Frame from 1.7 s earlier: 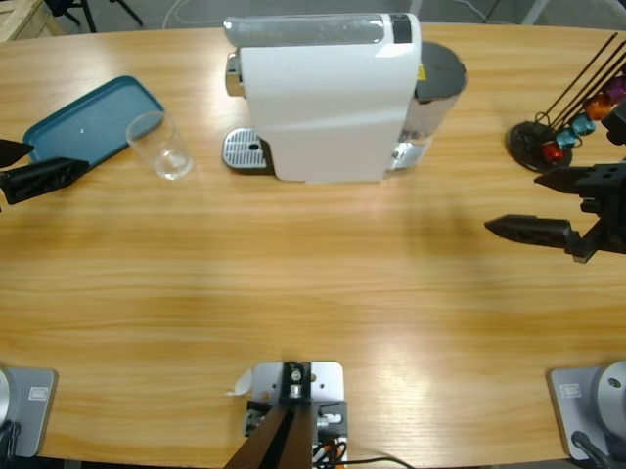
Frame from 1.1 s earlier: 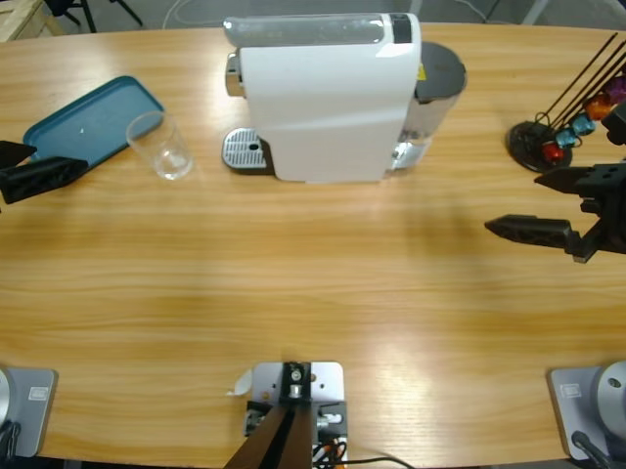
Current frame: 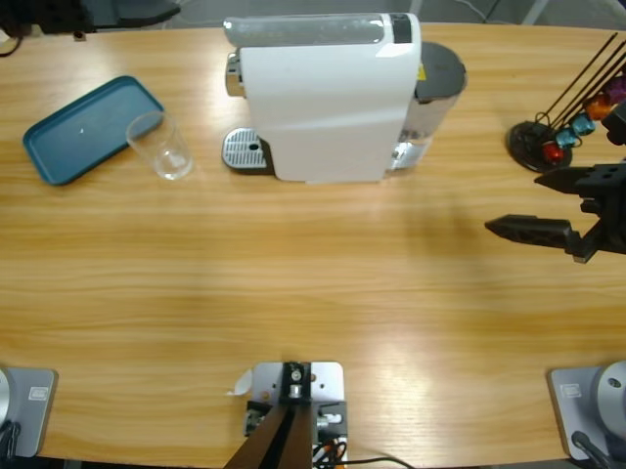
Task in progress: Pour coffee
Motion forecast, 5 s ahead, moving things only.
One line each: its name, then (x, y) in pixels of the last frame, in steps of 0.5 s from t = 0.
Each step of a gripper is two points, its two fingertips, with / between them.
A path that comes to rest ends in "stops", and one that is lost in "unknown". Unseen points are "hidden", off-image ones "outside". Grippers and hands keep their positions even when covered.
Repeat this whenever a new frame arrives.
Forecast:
silver coffee machine lever: (304, 30) (304, 30) (304, 30) (304, 30) (304, 29) (362, 12) (377, 8) stops
robot's left gripper: (149, 0)/outside (186, 27)/outside (199, 28)/outside outside (213, 11)/(213, 11) outside outside outside outside/(5, 122) outside/(22, 128) outside/(23, 129)
robot's right gripper: (471, 161)/(510, 123) (471, 161)/(510, 123) (471, 161)/(510, 123) (471, 161)/(510, 123) (471, 161)/(510, 123) (471, 161)/(510, 123) (473, 156)/(515, 121) (579, 79)/outside (602, 20)/outside (608, 10)/outside (601, 13)/outside

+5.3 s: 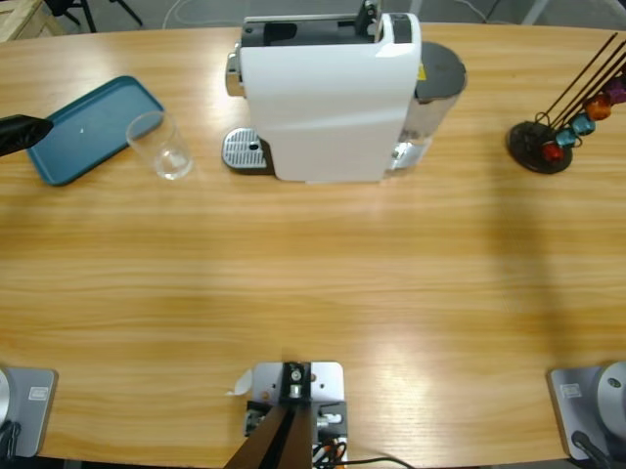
robot's right gripper: (595, 14)/outside (620, 10)/(620, 10) (618, 9)/(618, 9) (621, 7)/(621, 7) (588, 9)/outside (595, 9)/outside (593, 8)/outside (609, 9)/(609, 9) (615, 1)/(615, 1) outside outside

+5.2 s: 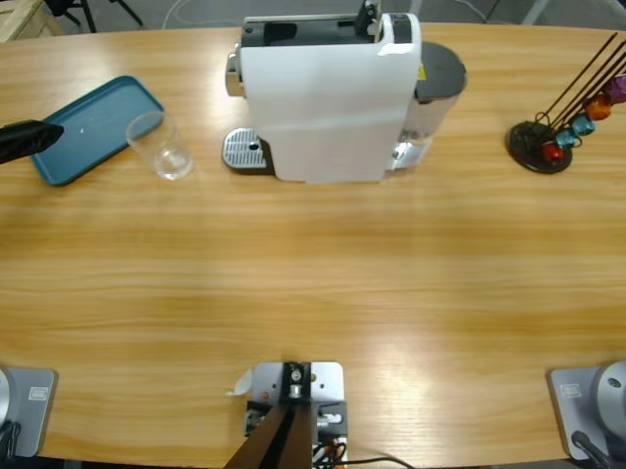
silver coffee machine lever: (377, 8) (377, 8) (377, 8) (377, 8) (377, 8) (377, 8) (377, 8) (377, 8) (376, 8) (372, 8) (358, 8)
red coffee capsule: hidden (267, 9) (242, 18) (254, 25) (258, 17) (261, 23) hidden hidden hidden hidden hidden

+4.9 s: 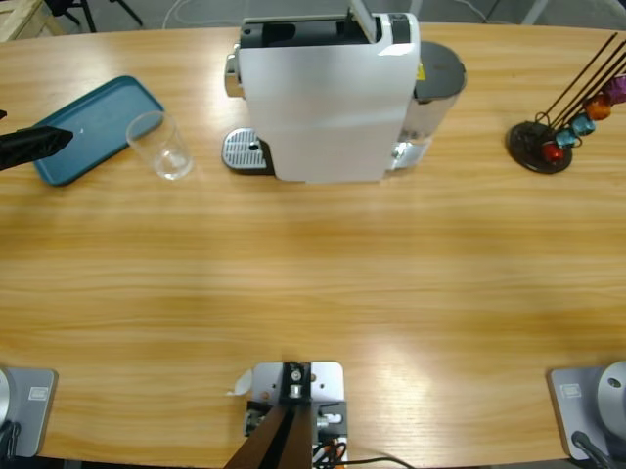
clear glass cup: (160, 145) (160, 145) (160, 145) (160, 145) (160, 145) (160, 145) (160, 145) (161, 145) (162, 145) (163, 145) (186, 132)
silver coffee machine lever: (360, 8) (338, 11) (307, 20) (304, 28) stops
robot's left gripper: outside/(47, 139) outside/(47, 139) outside/(51, 141) outside/(56, 144) outside/(57, 144) (15, 109)/(82, 125) (84, 147)/(138, 167) (95, 135)/(149, 149) (126, 131)/(168, 141) (139, 144)/(162, 151) (163, 130)/(184, 141)
robot's right gripper: outside outside outside outside (226, 4)/outside (327, 63)/outside (425, 142)/(469, 64) (437, 165)/(478, 89) (437, 172)/(477, 98) (439, 167)/(480, 92) (446, 163)/(488, 87)

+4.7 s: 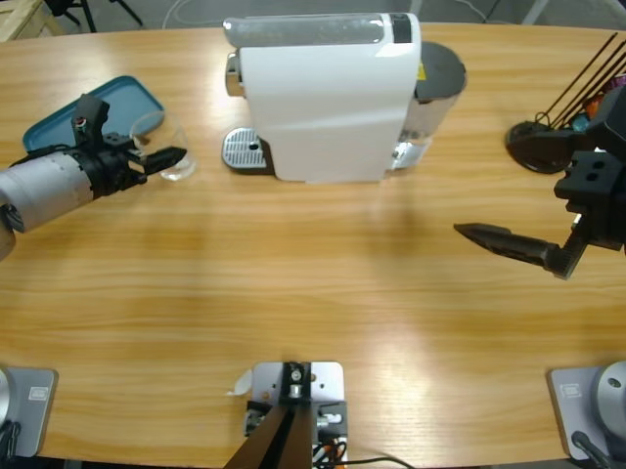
clear glass cup: (163, 146) (202, 124) (221, 124) (235, 131) stops
robot's left gripper: (145, 144)/(167, 153) (182, 117)/(202, 128) (213, 117)/(239, 136) (209, 117)/(248, 146) (165, 121)/(207, 154) (10, 82)/(78, 119) (19, 131)/(80, 167) outside/(61, 163) stops
robot's right gripper: (440, 166)/(481, 91) (456, 167)/(498, 90) (464, 172)/(506, 95) (471, 171)/(513, 93) (467, 174)/(508, 98) outside outside outside outside outside outside

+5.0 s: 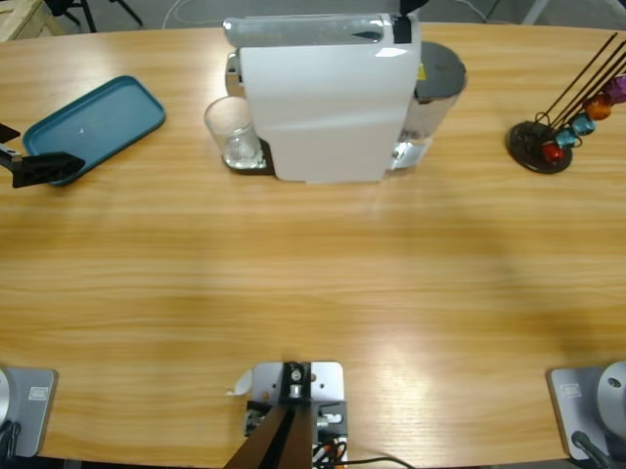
robot's left gripper: outside/(61, 164) outside/(61, 163) outside/(61, 163) outside/(61, 163) outside/(62, 162) outside/(60, 147) (25, 151)/(71, 192) (29, 135)/(77, 175) (41, 120)/(99, 170) stops
robot's right gripper: outside outside outside outside outside (517, 97)/(560, 39) (524, 173)/(556, 106) (502, 177)/(534, 114) stops

